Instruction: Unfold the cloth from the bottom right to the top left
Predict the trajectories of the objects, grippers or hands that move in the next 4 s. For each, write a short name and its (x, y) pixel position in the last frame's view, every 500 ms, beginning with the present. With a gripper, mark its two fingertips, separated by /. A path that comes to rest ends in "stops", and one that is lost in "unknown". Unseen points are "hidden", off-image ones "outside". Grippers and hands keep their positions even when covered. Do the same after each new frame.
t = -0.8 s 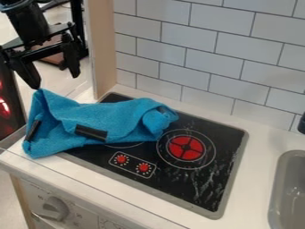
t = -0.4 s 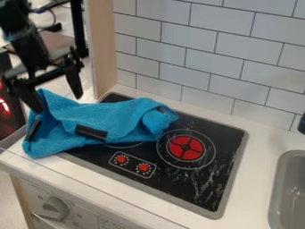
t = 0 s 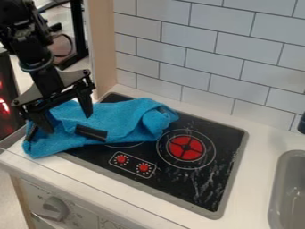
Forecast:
blue cloth: (94, 123) (94, 123) (94, 123) (96, 124) (97, 122) (99, 117) (104, 116) (106, 117) (106, 117)
black robot gripper: (51, 132)/(89, 117) (59, 140)/(95, 124) (68, 142)/(96, 130) (79, 133)/(94, 127) (91, 112)/(98, 110) (100, 88)/(106, 86) (107, 83)/(113, 80) (108, 88)/(120, 83) (103, 91)/(125, 80)

